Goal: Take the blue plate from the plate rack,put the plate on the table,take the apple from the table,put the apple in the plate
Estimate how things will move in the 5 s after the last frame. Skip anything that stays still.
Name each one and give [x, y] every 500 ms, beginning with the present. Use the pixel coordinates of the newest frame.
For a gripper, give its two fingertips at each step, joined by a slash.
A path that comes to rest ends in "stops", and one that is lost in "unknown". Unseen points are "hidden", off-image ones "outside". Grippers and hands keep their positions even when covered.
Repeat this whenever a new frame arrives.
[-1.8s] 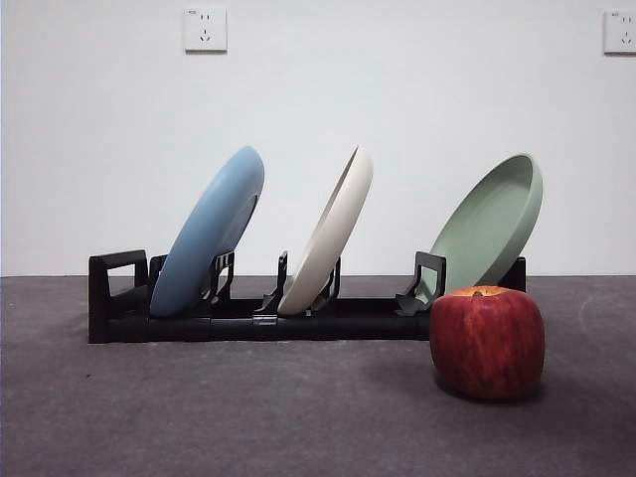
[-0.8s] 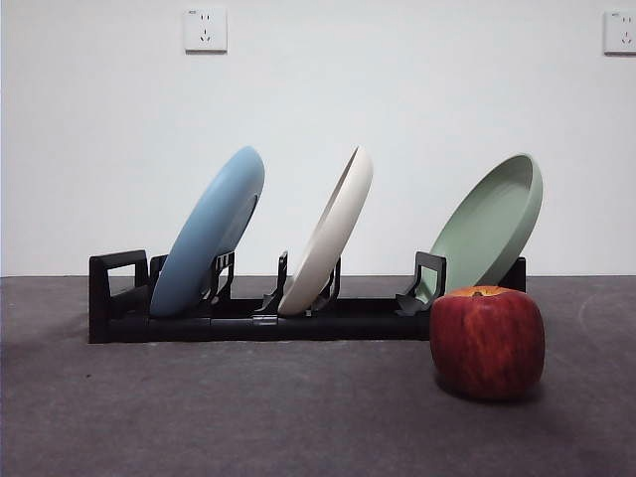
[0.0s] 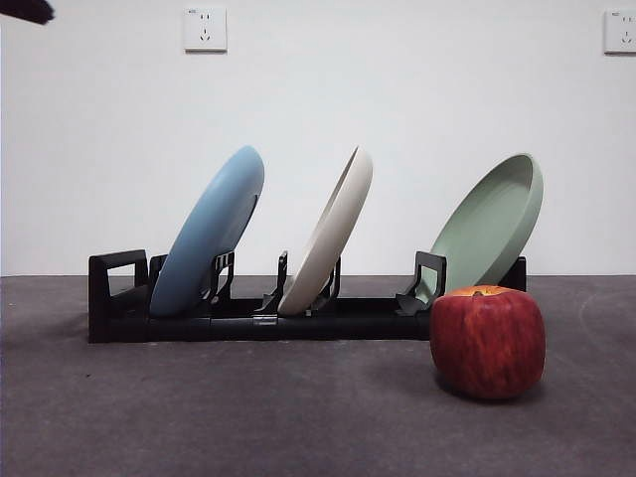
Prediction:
blue plate: [207, 232] [207, 232] [206, 232] [202, 188] [173, 36] [140, 85] [208, 300] [237, 386] stops
red apple: [487, 342] [487, 342] [487, 342] [487, 342] [487, 342] [487, 342] [487, 342] [487, 342] [487, 342] [491, 343] [446, 278]
left gripper: [51, 18]/[79, 0] [124, 44]/[157, 5] [187, 112]/[214, 94] [236, 164]/[258, 163] outside outside [294, 297]/[305, 309] [323, 321]/[360, 340] outside outside outside
right gripper: outside outside outside outside outside outside [595, 7]/[634, 60] outside [494, 91]/[594, 138] [453, 263]/[557, 264] [392, 274]/[494, 259]

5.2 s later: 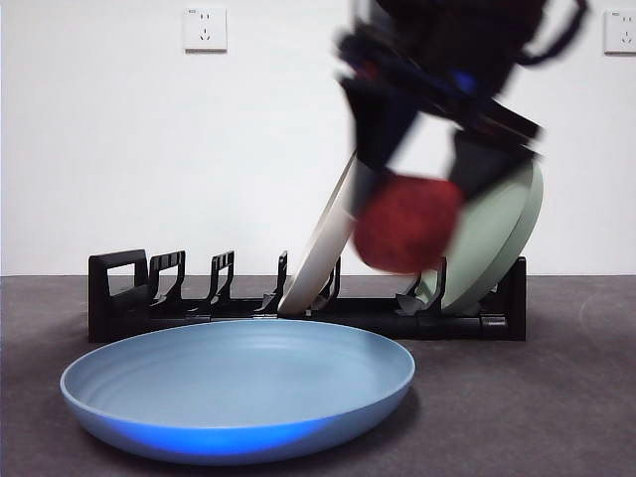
red apple: [407, 224] [242, 287] [246, 338] [232, 339] stops
left gripper: outside outside outside outside outside [128, 97]/[136, 91] [113, 120]/[123, 112] [68, 54]/[75, 46] outside outside outside
right gripper: [354, 217]/[453, 207] [185, 289]/[288, 271] [190, 330]/[298, 314] [213, 141]/[322, 173] outside [569, 73]/[576, 81] [574, 106]/[582, 114] [574, 110]/[582, 119] [574, 110]/[582, 119] [574, 110]/[582, 120] [597, 80]/[604, 89]

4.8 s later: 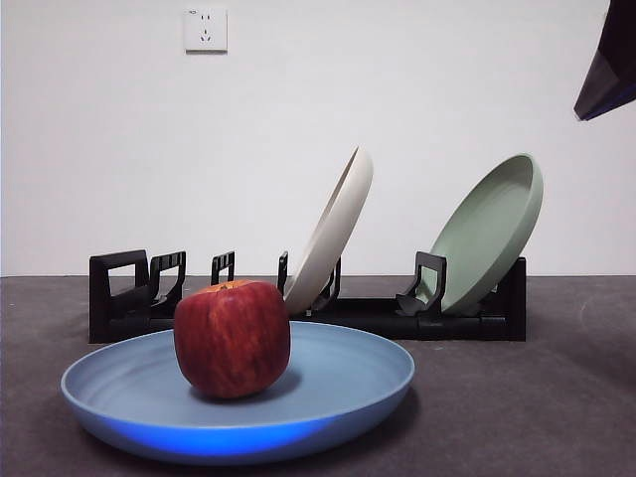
right gripper: [574, 110]/[582, 120] [623, 44]/[629, 53] outside outside outside outside outside outside outside outside outside

